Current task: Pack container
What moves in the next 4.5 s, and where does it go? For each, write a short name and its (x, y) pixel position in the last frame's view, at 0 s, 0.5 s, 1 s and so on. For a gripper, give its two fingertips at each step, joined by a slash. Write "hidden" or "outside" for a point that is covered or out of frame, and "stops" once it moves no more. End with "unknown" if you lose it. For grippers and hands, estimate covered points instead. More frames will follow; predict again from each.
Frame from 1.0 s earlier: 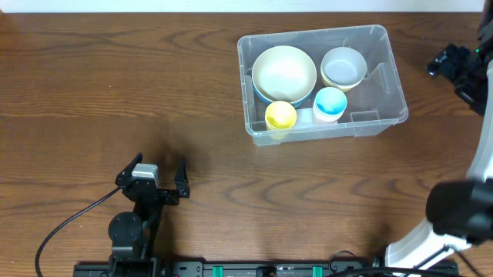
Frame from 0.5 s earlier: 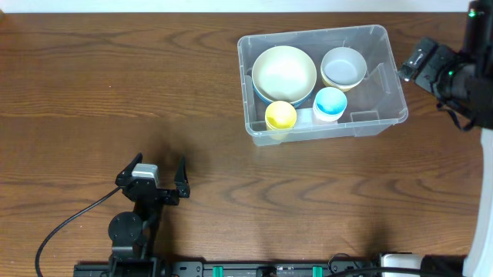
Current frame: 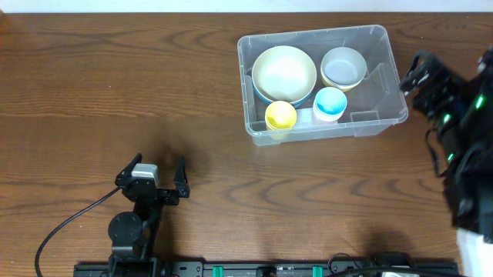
robot's right gripper: (417, 54)/(456, 80) (376, 125)/(420, 127) (371, 144)/(414, 145) (367, 148)/(413, 146) (357, 156)/(400, 151) stops

